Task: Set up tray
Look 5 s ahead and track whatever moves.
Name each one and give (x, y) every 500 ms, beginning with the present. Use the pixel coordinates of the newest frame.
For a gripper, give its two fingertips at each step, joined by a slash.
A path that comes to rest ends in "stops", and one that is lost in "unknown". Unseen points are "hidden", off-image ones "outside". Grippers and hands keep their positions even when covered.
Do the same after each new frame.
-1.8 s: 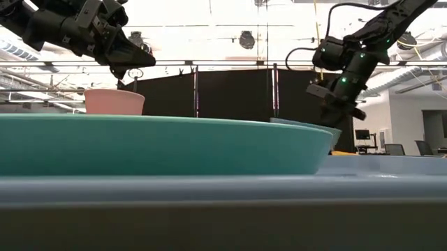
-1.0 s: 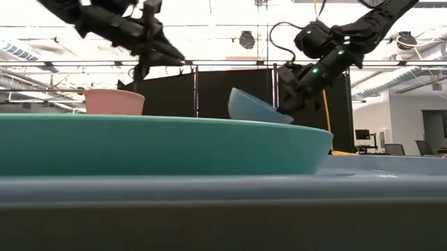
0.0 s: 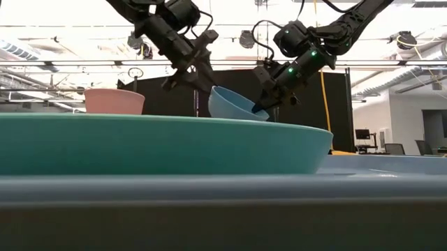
blue ribbed bowl: (237, 109) (236, 113) (216, 92) (190, 64) (151, 22) (113, 23) (103, 59) (115, 79) (124, 88) (112, 80) (104, 75)
robot's left gripper: (215, 93)/(222, 85) (216, 109)/(223, 104) (211, 114)/(212, 114) (190, 80)/(190, 80) (171, 41)/(171, 40) (154, 48)/(153, 47) (153, 114)/(153, 114) (158, 140)/(158, 139) (162, 133)/(161, 129) (160, 130)/(159, 127) (165, 125)/(162, 115)
robot's right gripper: (256, 108)/(256, 108) (253, 105)/(253, 105) (241, 89)/(242, 90) (238, 79)/(243, 83) (245, 80)/(249, 85) (270, 74)/(273, 79) (270, 70)/(272, 76) stops

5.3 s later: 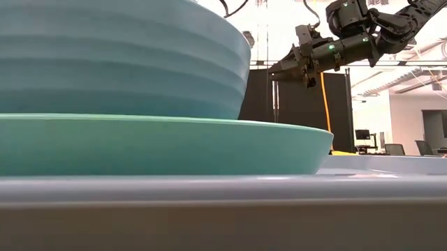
blue ribbed bowl: (103, 75) (100, 77) (96, 79) (94, 79) (94, 79) (94, 79) (96, 78) (97, 75) stops
green plate: (147, 146) (147, 146) (147, 146) (147, 146) (147, 146) (148, 146) (151, 146) (155, 144) (159, 143) stops
robot's left gripper: (162, 120)/(160, 110) (163, 85)/(161, 77) (122, 105)/(119, 105) (99, 93)/(92, 94) (96, 94)/(89, 95) (82, 107)/(75, 110) (92, 115)/(88, 118) (85, 119)/(85, 119) (98, 83)/(98, 83) (81, 96)/(81, 96) (79, 111)/(79, 111)

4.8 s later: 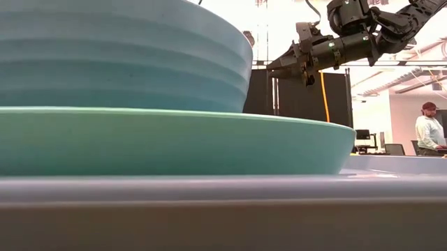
robot's left gripper: (81, 110)/(81, 110) (82, 113)/(82, 111) (106, 102)/(106, 99) (144, 80)/(143, 77) (175, 49)/(174, 46) (148, 56)/(146, 52) (129, 53)/(126, 49) (122, 51)/(118, 47) (115, 60)/(112, 57) (116, 67)/(113, 64) (116, 67)/(113, 64)
robot's right gripper: (269, 67)/(271, 72) (269, 67)/(271, 72) (269, 67)/(271, 72) (269, 68)/(271, 73) (294, 57)/(296, 63) (326, 87)/(330, 91) (397, 122)/(405, 123) (382, 110)/(389, 113) (392, 117)/(398, 120) (380, 138)/(380, 138) (381, 157)/(381, 157)

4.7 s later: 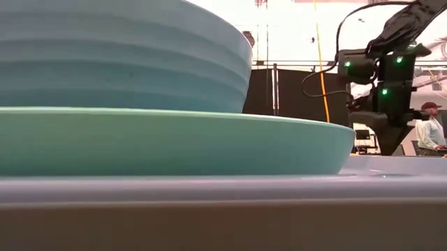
robot's right gripper: (387, 149)/(387, 149) (374, 159)/(374, 159) (347, 159)/(347, 159) (346, 158)/(346, 158) (345, 146)/(345, 146) (381, 131)/(381, 131) (401, 150)/(401, 150) (408, 149)/(408, 149) (406, 147)/(412, 149) (395, 145)/(407, 149) (389, 157)/(402, 162)

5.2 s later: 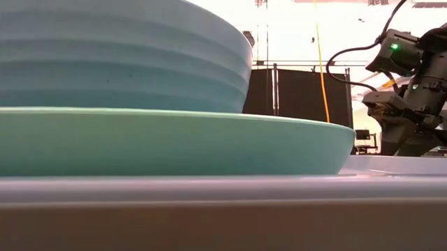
orange cloth napkin: hidden hidden hidden (309, 124) (332, 128) (355, 132) (356, 94) (409, 131) (413, 141) (415, 146) (416, 153)
robot's right gripper: (385, 155)/(397, 161) (382, 157)/(383, 158) (339, 134)/(339, 134) (320, 91)/(320, 91) (323, 71)/(323, 71) (356, 83)/(356, 83) (361, 12)/(361, 12) (441, 82)/(441, 82) outside outside outside

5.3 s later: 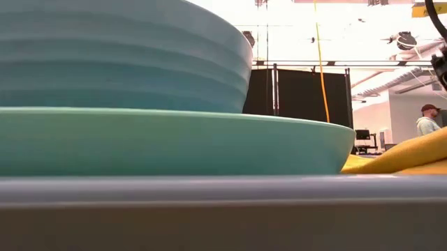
orange cloth napkin: (416, 159) (407, 165) (404, 167) (404, 167) (404, 167) (402, 168) (401, 168) (398, 168) stops
robot's right gripper: outside outside (369, 45)/(369, 46) (350, 121)/(350, 121) (364, 150)/(364, 150) (374, 167)/(374, 167) (349, 166)/(349, 166) (337, 163)/(337, 163) outside outside outside

